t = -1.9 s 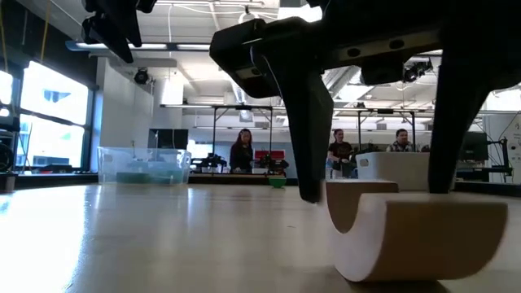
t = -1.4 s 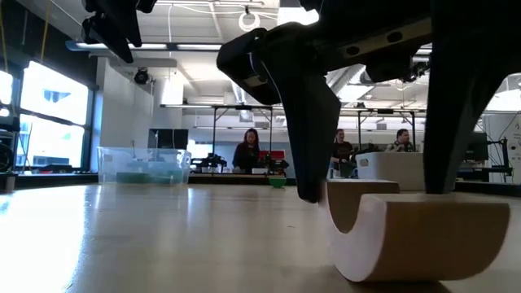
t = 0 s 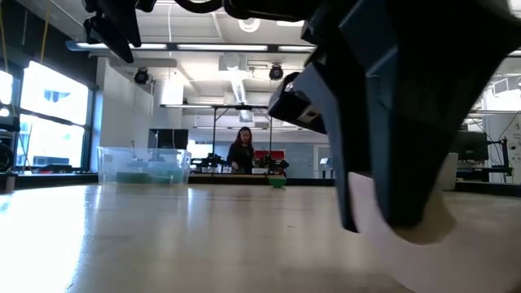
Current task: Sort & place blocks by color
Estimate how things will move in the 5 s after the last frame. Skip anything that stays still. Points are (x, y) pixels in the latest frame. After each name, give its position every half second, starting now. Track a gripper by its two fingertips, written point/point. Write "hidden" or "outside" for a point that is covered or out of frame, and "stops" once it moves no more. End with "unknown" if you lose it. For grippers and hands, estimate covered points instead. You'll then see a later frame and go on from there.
wooden arch block: (434, 243) (475, 216) (494, 172) (499, 118) (503, 63) hidden hidden hidden hidden hidden hidden
robot's left gripper: (132, 62)/(138, 49) (135, 63)/(141, 53) (144, 62)/(149, 56) (181, 39)/(185, 33) (198, 19)/(201, 15) (199, 20)/(201, 16) (201, 26)/(206, 22) (202, 31)/(208, 26) (194, 41)/(200, 38) (185, 53)/(192, 53) (180, 63)/(185, 61)
robot's right gripper: (382, 228)/(373, 228) (441, 209)/(432, 209) (441, 173)/(437, 172) (415, 101)/(414, 100) (447, 51)/(449, 52) outside outside outside outside (428, 67)/(440, 67) (336, 93)/(345, 94)

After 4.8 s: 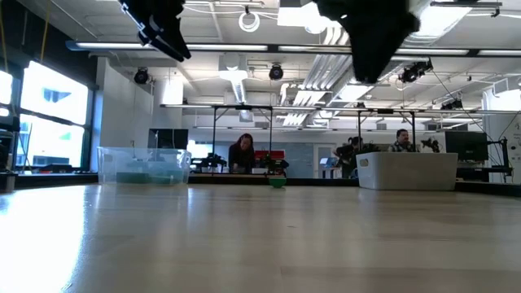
green half-round block: (278, 182) (278, 182) (278, 182) (278, 182) (278, 182) (278, 182) (278, 182) (278, 182) (272, 165) (246, 109) (239, 83)
robot's left gripper: (183, 59)/(189, 57) (173, 68)/(179, 66) (166, 78)/(174, 77) (168, 97)/(176, 97) (168, 100)/(177, 100) (168, 100)/(177, 100) (168, 100)/(177, 100) (168, 100)/(177, 100) (172, 100)/(181, 98) (199, 85)/(204, 79) (213, 70)/(216, 61)
robot's right gripper: (365, 83)/(375, 84) (305, 102)/(312, 103) (272, 95)/(277, 97) (269, 88)/(274, 90) (263, 118)/(269, 121) (268, 157)/(273, 159) (274, 177)/(278, 178) (278, 183)/(281, 183) (270, 166)/(273, 167) (247, 110)/(248, 112) (237, 66)/(237, 70)

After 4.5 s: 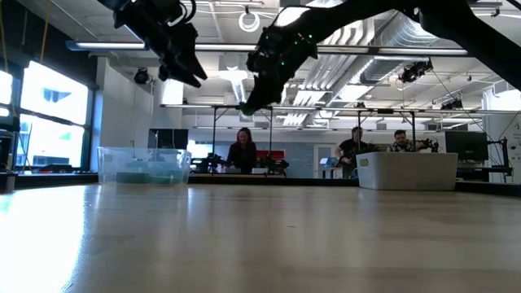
green half-round block: (246, 109) (239, 83) (232, 56) (229, 53) (229, 53) (228, 56) (204, 84) (169, 129) (162, 159) (163, 175) (163, 177)
robot's left gripper: (199, 85)/(204, 79) (213, 70)/(216, 61) (222, 59)/(225, 48) (225, 55)/(227, 43) (225, 54)/(227, 43) (227, 50)/(228, 45) (209, 79)/(211, 76) (168, 123)/(171, 123) (162, 148)/(168, 149) (166, 144)/(174, 144) (199, 93)/(206, 87)
robot's right gripper: (247, 110)/(248, 112) (237, 66)/(237, 70) (232, 51)/(231, 56) (229, 49)/(228, 54) (228, 46)/(227, 51) (229, 46)/(227, 52) (238, 71)/(241, 80) (242, 77)/(246, 84) (244, 78)/(247, 86) (245, 78)/(248, 86) (248, 71)/(250, 85)

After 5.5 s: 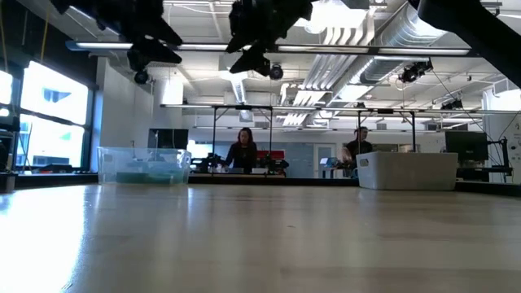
robot's left gripper: (184, 61)/(186, 48) (146, 46)/(140, 27) (126, 54)/(117, 34) (136, 80)/(127, 63) stops
robot's right gripper: (230, 53)/(233, 72) (207, 25)/(213, 50) outside outside outside (366, 10)/(371, 22) (391, 33)/(389, 49) (399, 79)/(393, 93) (414, 70)/(402, 87) (410, 84)/(401, 99) (410, 84)/(402, 100)

